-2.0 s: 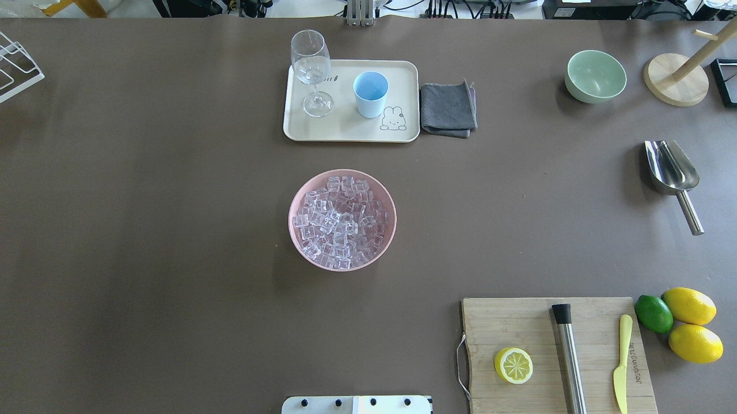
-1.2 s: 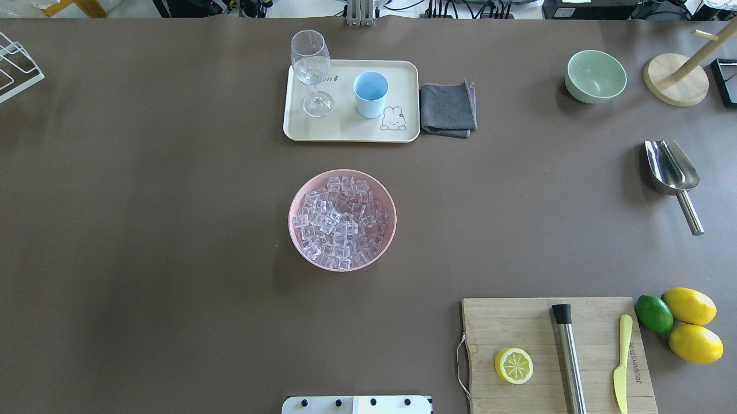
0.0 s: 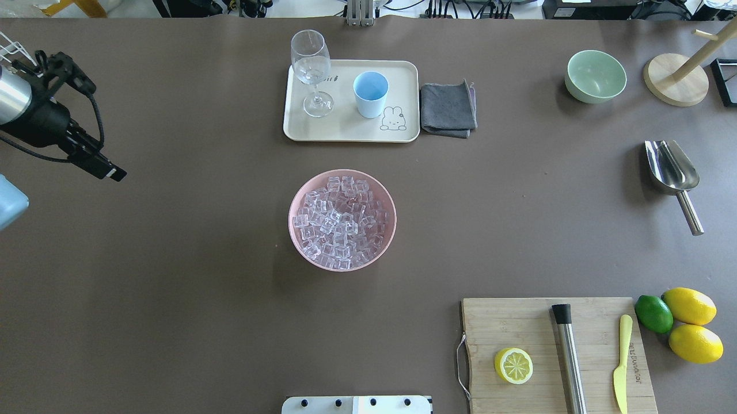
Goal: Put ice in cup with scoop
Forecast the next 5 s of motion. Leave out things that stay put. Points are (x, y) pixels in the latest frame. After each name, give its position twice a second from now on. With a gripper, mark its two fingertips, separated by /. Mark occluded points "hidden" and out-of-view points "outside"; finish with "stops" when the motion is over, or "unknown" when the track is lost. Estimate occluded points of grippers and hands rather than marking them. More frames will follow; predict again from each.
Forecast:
robot's left gripper: (133, 165)/(151, 196) (195, 190)/(206, 227) (226, 205)/(232, 244) (247, 220)/(250, 261) (265, 221)/(269, 262) (275, 216)/(277, 257) (280, 210)/(279, 253) (282, 211)/(281, 253) (291, 209)/(291, 251) stops
robot's right gripper: outside (724, 196)/outside (709, 206)/outside (692, 214)/(736, 216) (678, 215)/(718, 217) (673, 217)/(707, 219) (674, 221)/(700, 222) (678, 224)/(693, 224) (677, 224)/(687, 224) (680, 220)/(689, 218) (684, 215)/(691, 209)

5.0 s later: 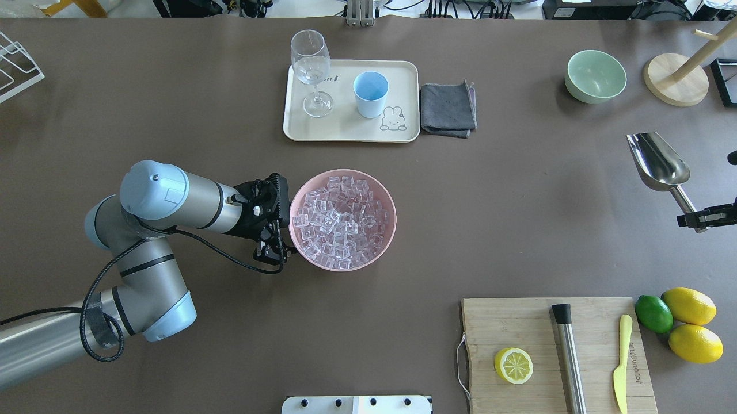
metal ice scoop: (666, 173) (628, 152) (585, 138) (519, 161) (484, 178) (465, 187) (438, 199) hidden hidden hidden hidden
robot's right gripper: (684, 215)/(691, 210) (680, 196)/(687, 188) (631, 167)/(637, 156) (585, 186)/(588, 173) (546, 195)/(548, 182) (502, 197)/(503, 184) (468, 196)/(468, 183) (448, 202)/(448, 189) (432, 211)/(432, 199) (422, 216)/(422, 204) (427, 220)/(427, 208)

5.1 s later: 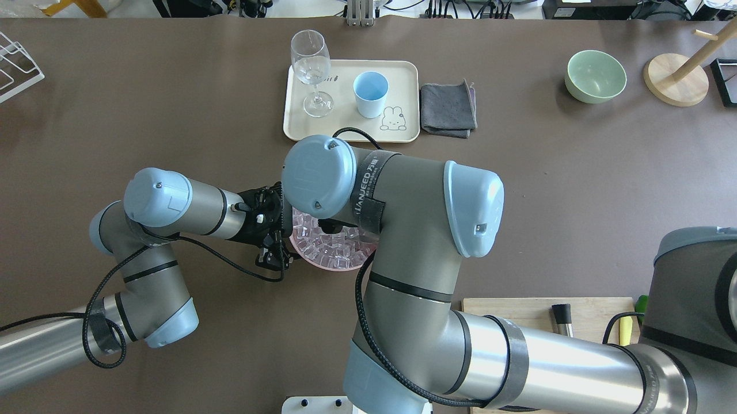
metal ice scoop: hidden (366, 221) (365, 222) (364, 223) (362, 222) (360, 219) (357, 215) (363, 206) (372, 196) (389, 180) (407, 161)
small heap of clear ice cubes: hidden (322, 216) (322, 217) (322, 217) (322, 217) (320, 215) (321, 211) (334, 202) (345, 191) (362, 173) (381, 155)
robot's left gripper: (296, 215)/(297, 256) (296, 215)/(297, 257) (296, 215)/(297, 256) (296, 215)/(297, 257) (296, 215)/(297, 257) (296, 215)/(297, 257) (297, 215)/(297, 257) (296, 215)/(297, 257) (292, 215)/(292, 256) (277, 210)/(277, 251) (262, 196)/(262, 237)
robot's right gripper: (428, 220)/(428, 209) (423, 225)/(424, 213) (420, 234)/(421, 223) (422, 241)/(424, 230) (417, 241)/(420, 230) (412, 239)/(415, 229) (408, 241)/(410, 230) (416, 231)/(419, 221) (421, 225)/(424, 215) (447, 208)/(451, 198) (468, 178)/(473, 170)

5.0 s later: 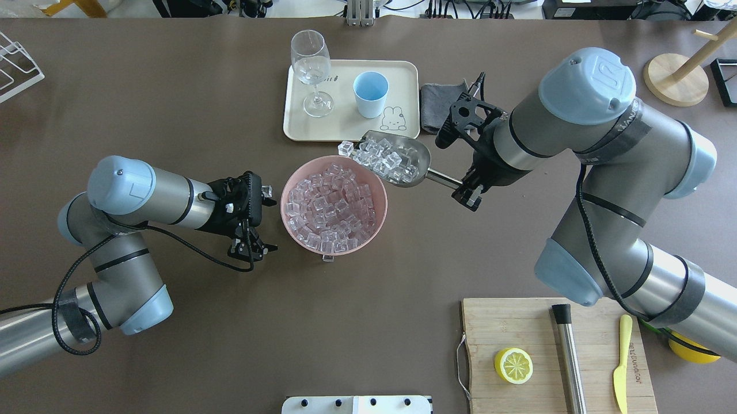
metal ice scoop: (405, 163) (442, 110) (433, 83) (421, 77) (419, 83) (416, 89) stops
small heap of clear ice cubes: (379, 158) (418, 103) (412, 73) (402, 68) (400, 76) (398, 84) (396, 90) (395, 93) (392, 95) (384, 92) (375, 90)
robot's left gripper: (263, 197)/(263, 237) (244, 184)/(242, 226) (214, 169)/(211, 213) (135, 142)/(143, 182) (46, 140)/(59, 167) outside outside outside stops
robot's right gripper: (467, 180)/(472, 171) (486, 146)/(492, 139) (466, 127)/(473, 121) (452, 119)/(459, 113) (449, 122)/(456, 116) (450, 125)/(457, 119) (454, 128)/(461, 121) (458, 129)/(465, 122) (457, 123)/(463, 115) (457, 118)/(464, 110) (458, 116)/(465, 108)

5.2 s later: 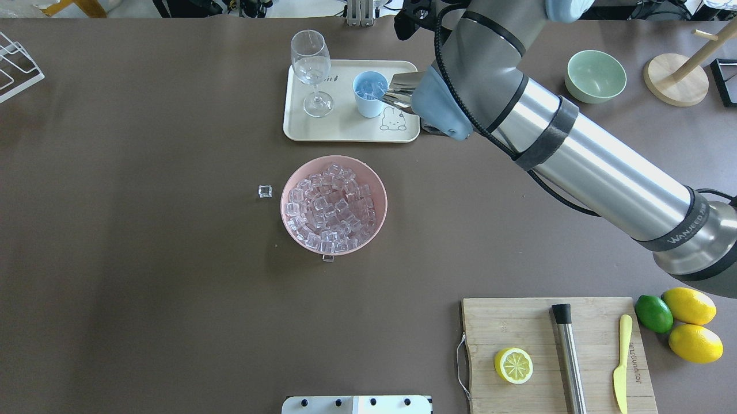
metal ice scoop: (412, 92) (520, 99) (634, 107) (709, 124) (708, 130) (684, 147) (666, 162) (663, 169) (661, 178) stops
robot's right gripper: (465, 116)/(471, 108) (550, 134)/(557, 125) (665, 150)/(675, 145) (731, 173)/outside (716, 175)/(727, 176) (683, 190)/(693, 191) (672, 205)/(682, 205) (671, 211)/(680, 212) (668, 213)/(688, 215) (683, 207)/(725, 210) outside

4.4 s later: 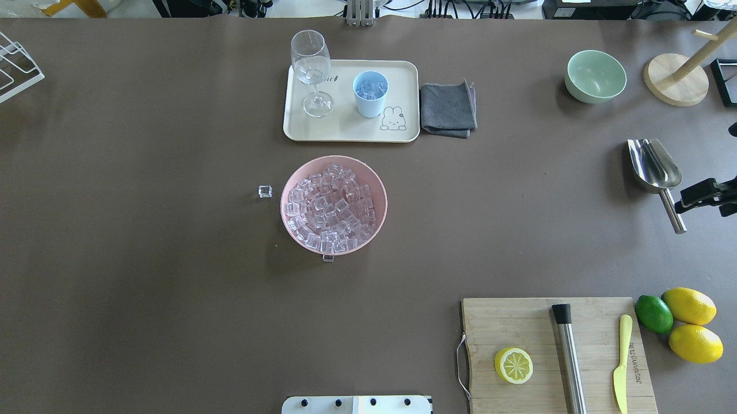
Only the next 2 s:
robot's right gripper: (676, 210)/(718, 213) outside outside outside outside

